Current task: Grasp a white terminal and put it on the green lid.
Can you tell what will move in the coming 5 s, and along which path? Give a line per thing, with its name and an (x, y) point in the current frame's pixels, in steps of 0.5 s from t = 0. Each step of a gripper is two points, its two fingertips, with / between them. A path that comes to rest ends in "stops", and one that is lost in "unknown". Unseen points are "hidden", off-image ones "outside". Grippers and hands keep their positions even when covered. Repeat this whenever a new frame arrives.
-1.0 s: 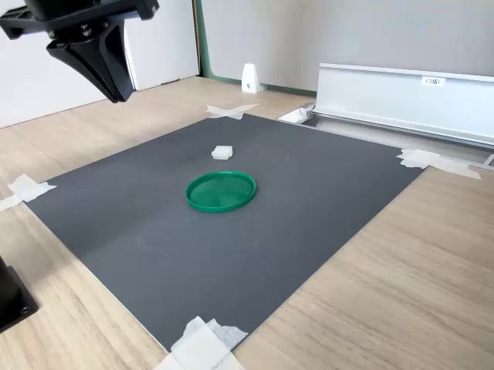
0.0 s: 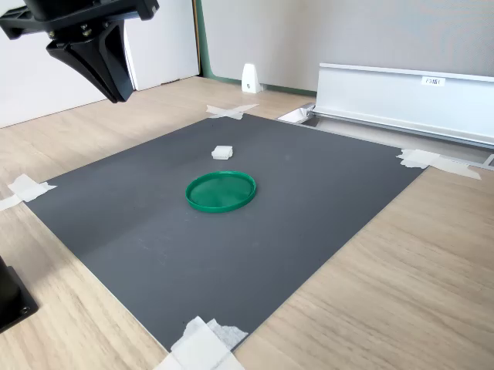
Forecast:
gripper: (125, 92)/(125, 92) (107, 101)/(128, 100) (96, 91)/(147, 86) (153, 48)/(202, 35) (164, 48)/(207, 43) (185, 70)/(227, 70) (191, 84)/(231, 82) (201, 97)/(239, 95) (200, 122)/(237, 121) (202, 138)/(239, 138) (205, 143)/(240, 144)

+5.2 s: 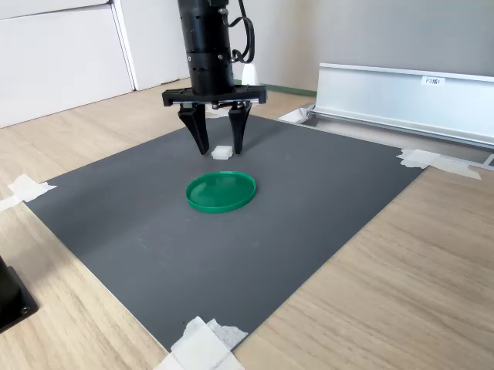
white terminal: (222, 153) (222, 153) (222, 153) (224, 140) (221, 112) (212, 111) (211, 162) (216, 184) (216, 189) stops
gripper: (204, 147)/(240, 148) (207, 147)/(238, 148) (207, 147)/(239, 148) (213, 151)/(233, 152) (213, 96)/(235, 93) (200, 108)/(226, 105) (200, 167)/(225, 161) (205, 187)/(230, 181) (197, 148)/(246, 135) (181, 23)/(189, 21) (136, 32)/(136, 32)

